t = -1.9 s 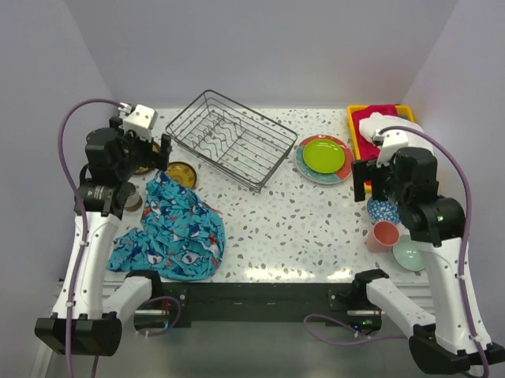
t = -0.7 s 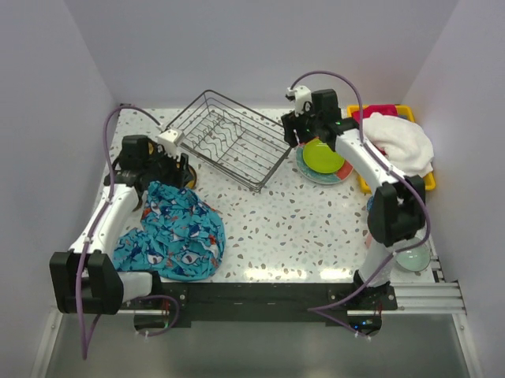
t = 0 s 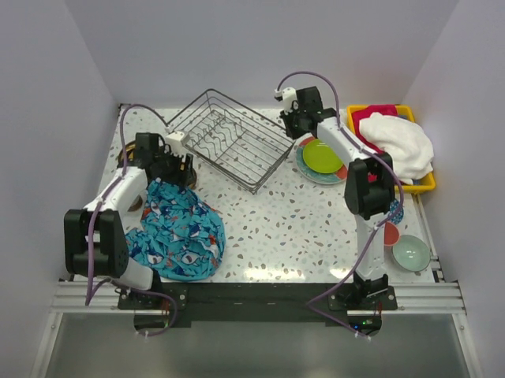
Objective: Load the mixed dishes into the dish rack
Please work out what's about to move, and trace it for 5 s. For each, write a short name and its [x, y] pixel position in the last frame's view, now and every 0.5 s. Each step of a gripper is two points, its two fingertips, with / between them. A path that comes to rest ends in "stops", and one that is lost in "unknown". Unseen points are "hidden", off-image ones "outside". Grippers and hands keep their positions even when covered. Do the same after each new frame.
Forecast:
wire dish rack: [230, 140] [241, 152] [252, 159] [260, 161] stops
robot's left gripper: [180, 175]/[195, 180] [181, 156]/[195, 159] [195, 146]/[210, 150] [202, 137]/[217, 143] [124, 130]/[147, 138] [108, 188]/[125, 196] [128, 193]/[142, 203] [131, 198]/[137, 201] [134, 176]/[135, 176] [187, 159]/[187, 160] [212, 144]/[212, 144]
robot's right gripper: [288, 134]/[289, 134] [299, 160]/[299, 160] [295, 190]/[303, 187] [291, 195]/[302, 191] [295, 183]/[314, 176] [279, 167]/[296, 162] [278, 171]/[295, 166] [278, 169]/[295, 164] [264, 150]/[280, 145] [247, 118]/[255, 126] [239, 119]/[247, 134]

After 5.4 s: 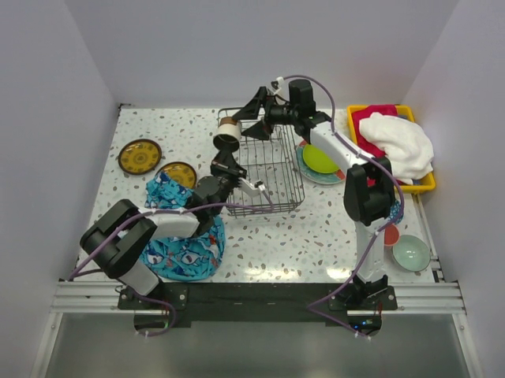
cream and brown cup: [227, 135] [231, 133] [231, 134] [235, 129] [240, 118] [242, 111] [240, 116] [240, 121] [243, 120] [247, 113] [242, 123]
robot's left gripper: [228, 145]/[228, 145] [233, 141]/[233, 141] [232, 144]/[232, 145] [231, 140]/[233, 153] [219, 145]/[235, 169] [190, 165]/[212, 181] [185, 167]/[208, 182] [185, 169]/[208, 183] [185, 169]/[208, 182] [208, 153]/[208, 153] [232, 148]/[232, 148]
robot's right gripper: [232, 119]/[240, 134] [231, 120]/[238, 134] [227, 122]/[235, 136] [229, 120]/[237, 132] [240, 108]/[252, 108] [234, 103]/[249, 96] [231, 117]/[246, 108] [231, 119]/[246, 111] [234, 117]/[250, 109] [238, 91]/[257, 89] [232, 114]/[250, 120]

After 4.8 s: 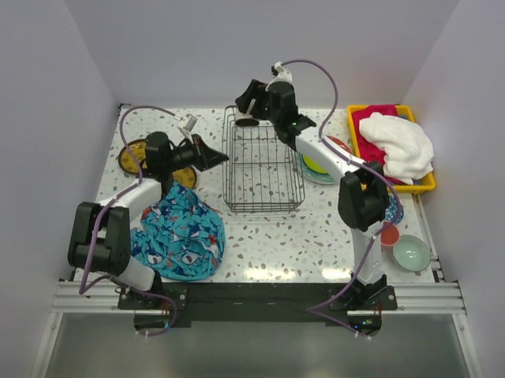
cream and brown cup: [247, 115] [237, 132] [235, 127] [240, 123] [245, 118] [243, 117] [246, 121] [249, 125] [250, 128] [254, 129] [259, 131]
robot's left gripper: [228, 157]/[228, 157] [234, 137]/[234, 137] [230, 132]/[230, 132] [212, 146]/[212, 146] [199, 167]/[199, 167] [195, 171]/[195, 171] [194, 172]/[194, 172] [195, 176]/[195, 176] [195, 177]/[196, 177] [190, 167]/[201, 170] [191, 157]/[203, 161]
robot's right gripper: [237, 101]/[254, 105] [227, 120]/[245, 126] [233, 111]/[250, 119] [237, 98]/[256, 98] [237, 107]/[255, 103] [237, 103]/[255, 100] [240, 107]/[258, 104] [242, 115]/[260, 112] [243, 122]/[261, 118] [241, 122]/[262, 115] [243, 125]/[267, 115]

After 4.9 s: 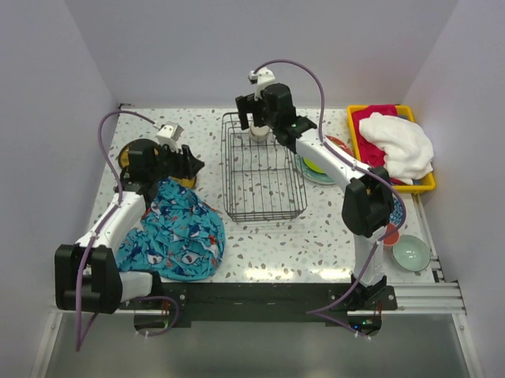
wire dish rack: [263, 167] [263, 167] [263, 167] [263, 167] [263, 167] [263, 167] [263, 167] [263, 171] [263, 177] stops
cream and brown cup: [259, 131] [261, 132] [261, 132] [261, 130] [259, 123] [259, 125] [264, 131] [267, 136] [269, 142] stops
robot's left gripper: [191, 159]/[203, 163] [191, 159]/[203, 163] [188, 160]/[200, 164] [188, 163]/[200, 167] [189, 168]/[201, 172] [190, 171]/[202, 174] [190, 171]/[201, 175] [188, 173]/[200, 176] [189, 175]/[201, 178] [190, 173]/[201, 176] [189, 152]/[201, 156]
robot's right gripper: [240, 116]/[265, 106] [252, 129]/[276, 119] [250, 132]/[273, 124] [255, 133]/[273, 127] [254, 129]/[271, 122] [254, 133]/[270, 125] [259, 133]/[274, 126] [265, 137]/[278, 127] [269, 146]/[280, 135] [266, 144]/[283, 128] [356, 175]/[382, 164]

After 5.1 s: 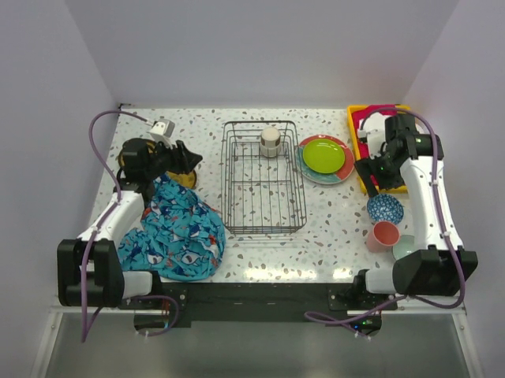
pink cup: [383, 236] [383, 236] [382, 236] [379, 228] [365, 186] [301, 137] [257, 113] [253, 112] [239, 120] [238, 120] [237, 114]
robot's left gripper: [189, 153]/[201, 156] [190, 155]/[202, 159] [190, 155]/[202, 159] [192, 153]/[203, 156] [204, 135]/[216, 140] [208, 127]/[219, 122] [215, 123]/[219, 106] [225, 123]/[228, 105] [227, 125]/[230, 107] [228, 123]/[230, 109] [224, 109]/[228, 99]
robot's right gripper: [370, 196]/[393, 187] [369, 220]/[382, 211] [368, 239]/[379, 231] [374, 233]/[374, 233] [370, 192]/[371, 192] [294, 153]/[294, 152] [251, 132]/[251, 132] [247, 129]/[247, 129] [232, 136]/[232, 136] [228, 138]/[229, 138] [236, 178]/[248, 165]

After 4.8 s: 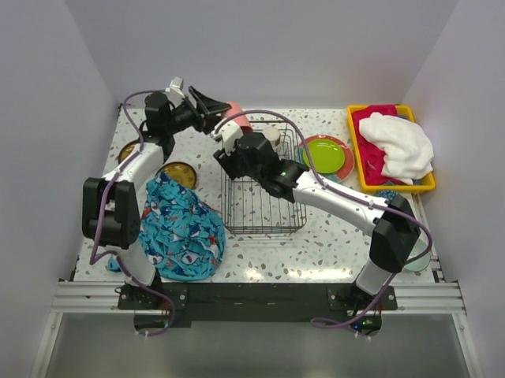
pink cup: [238, 118] [236, 105] [243, 123] [244, 125] [248, 137] [247, 139] stops
robot's left gripper: [226, 118]/[229, 106] [225, 95]/[236, 94] [234, 109]/[249, 119] [236, 111]/[250, 121] [241, 123]/[255, 133] [239, 125]/[252, 134] [233, 125]/[254, 138] [205, 105]/[230, 119] [167, 119]/[191, 134] [188, 118]/[209, 131] [192, 116]/[213, 130]
robot's right gripper: [223, 163]/[234, 152] [288, 162]/[304, 155] [298, 168]/[314, 160] [300, 171]/[315, 163] [301, 176]/[315, 168] [300, 175]/[315, 166] [300, 172]/[315, 164] [296, 174]/[312, 166] [338, 173]/[351, 171] [364, 204]/[378, 200] [365, 206]/[372, 204]

